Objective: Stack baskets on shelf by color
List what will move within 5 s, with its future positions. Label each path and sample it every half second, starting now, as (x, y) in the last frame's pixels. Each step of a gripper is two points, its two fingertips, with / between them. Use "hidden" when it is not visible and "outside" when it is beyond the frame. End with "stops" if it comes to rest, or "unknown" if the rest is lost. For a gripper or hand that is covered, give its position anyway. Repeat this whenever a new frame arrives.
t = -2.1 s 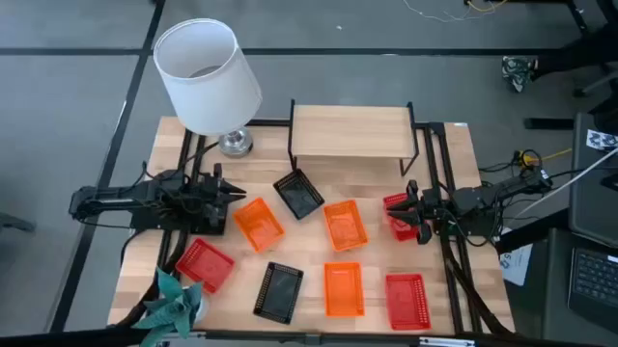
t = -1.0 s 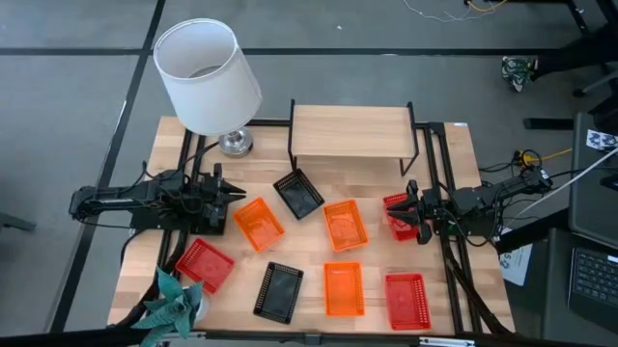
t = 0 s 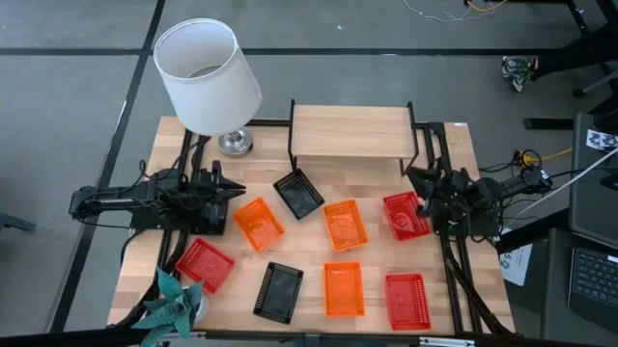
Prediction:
robot's left gripper: (246, 189)/(246, 192) (243, 171)/(244, 174) (242, 179)/(242, 182) (248, 187)/(248, 189) stops
robot's right gripper: (407, 171)/(408, 167) (409, 158)/(412, 156) (447, 220)/(442, 216) (421, 229)/(418, 225) (413, 240)/(412, 236) (418, 219)/(418, 214) (419, 220)/(419, 215) (416, 214)/(416, 209) (412, 210)/(413, 206) (405, 228)/(404, 223) (390, 233)/(389, 228)

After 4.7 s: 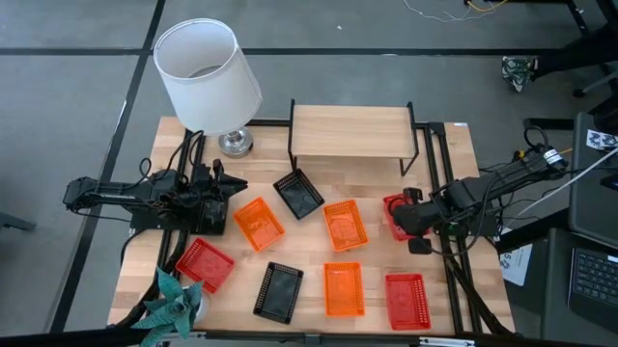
red plastic basket: (407, 216) (407, 216) (406, 215) (405, 214) (406, 213) (395, 186) (394, 136) (394, 119) (391, 125) (393, 127) (395, 128)
robot's right gripper: (399, 230)/(398, 225) (392, 233)/(393, 228) (404, 245)/(405, 230) (407, 244)/(409, 229) (406, 238)/(406, 237) (388, 228)/(388, 228) (390, 150)/(390, 150) (389, 137)/(389, 137) (388, 152)/(388, 152) (392, 153)/(392, 151) (392, 150)/(393, 149)

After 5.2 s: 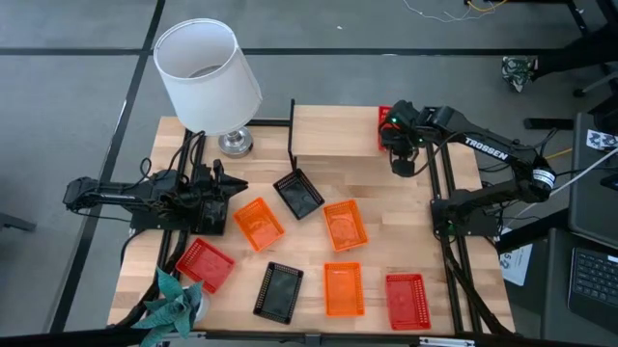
robot's left gripper: (248, 184)/(248, 187) (248, 184)/(248, 187) (248, 184)/(248, 187) (248, 184)/(248, 187) (248, 184)/(248, 187) (248, 184)/(248, 187) (248, 184)/(248, 187) (248, 184)/(248, 187) (248, 184)/(248, 187) (248, 183)/(248, 186) (254, 195)/(254, 197)
robot's right gripper: (392, 151)/(392, 150) (388, 157)/(389, 144) (391, 155)/(392, 139) (405, 178)/(407, 164) (400, 188)/(402, 175) (402, 172)/(405, 158) (403, 168)/(407, 154) (403, 169)/(407, 156) (411, 224)/(412, 214) (412, 252)/(412, 240) (398, 250)/(399, 236)

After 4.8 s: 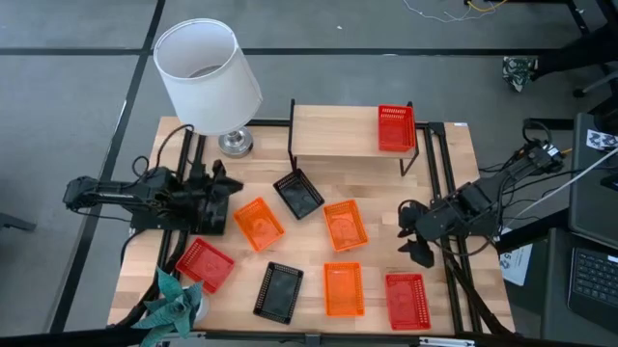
black plastic basket: (298, 194) (301, 199) (304, 203) (323, 214) (340, 223) (339, 223) (338, 210) (337, 190) (336, 169) (340, 122) (349, 124)
orange plastic basket: (345, 225) (345, 225) (345, 225) (368, 235) (392, 244) stops
robot's left gripper: (244, 186)/(243, 189) (284, 208)/(284, 209) (306, 206)/(306, 206) (343, 217)/(343, 217) (305, 214)/(305, 214) (263, 196)/(263, 196) (251, 199)/(251, 199) (260, 205)/(260, 205) stops
robot's right gripper: (399, 250)/(399, 237) (397, 248)/(398, 235) (397, 248)/(398, 235) (397, 248)/(398, 235) (389, 243)/(390, 229) (362, 240)/(360, 226) (358, 244)/(354, 232) (354, 240)/(354, 240) (352, 215)/(352, 215) (343, 142)/(343, 142) (356, 148)/(356, 148)

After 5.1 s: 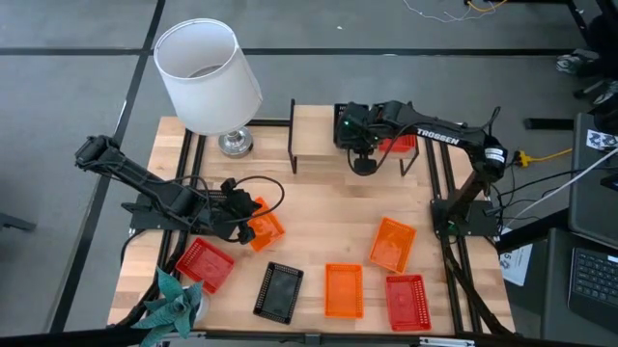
orange plastic basket: (258, 224) (258, 224) (258, 224) (258, 224) (258, 224) (258, 224) (286, 221) (328, 217) (337, 217) (337, 217) (345, 215)
black plastic basket: (210, 211) (210, 211) (210, 211) (210, 211) (210, 211) (211, 212) (247, 221) (284, 234) (291, 235) (291, 234) (305, 234)
red plastic basket: (205, 265) (205, 265) (205, 265) (205, 265) (205, 265) (205, 265) (205, 265) (205, 265) (205, 265) (204, 265) (234, 250)
robot's left gripper: (263, 206)/(263, 206) (263, 206)/(263, 206) (263, 206)/(263, 206) (257, 211)/(257, 211) (226, 235)/(226, 235) (200, 220)/(200, 220) (248, 225)/(248, 225) (288, 223)/(288, 223) (234, 220)/(234, 220) (210, 265)/(210, 265) (251, 246)/(251, 246)
robot's right gripper: (357, 149)/(357, 149) (360, 153)/(361, 149) (359, 148)/(360, 139) (386, 184)/(385, 176) (422, 194)/(422, 186) (412, 208)/(413, 200) (411, 210)/(411, 203) (409, 211)/(409, 203) (403, 210)/(403, 202) stops

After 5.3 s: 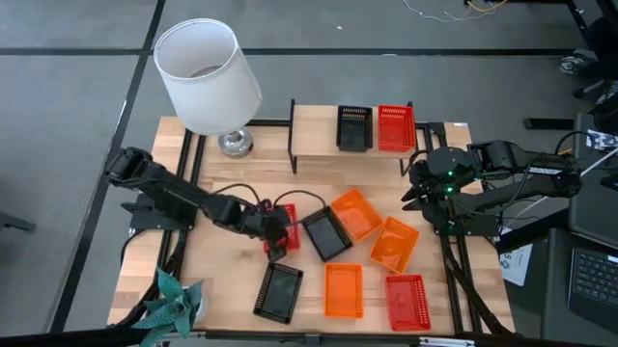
orange plastic basket: (356, 213) (357, 213) (357, 213) (357, 213) (357, 213) (357, 213) (361, 208) (366, 201) stops
black plastic basket: (326, 233) (328, 233) (328, 233) (328, 233) (328, 233) (328, 233) (324, 230) (320, 227) (353, 157) (369, 109) (361, 101)
robot's left gripper: (288, 234)/(288, 234) (259, 241)/(259, 241) (259, 230)/(259, 230) (261, 224)/(261, 224) (263, 222)/(263, 222) (263, 222)/(263, 222) (264, 222)/(264, 222) (265, 220)/(265, 220) stops
robot's right gripper: (403, 210)/(402, 202) (397, 217)/(396, 210) (374, 233)/(372, 225) (376, 240)/(375, 233) (354, 257)/(351, 250) (351, 258)/(347, 249) (347, 254)/(346, 250) (334, 248)/(334, 248) (357, 186)/(357, 186) (372, 139)/(372, 139) (372, 124)/(372, 124)

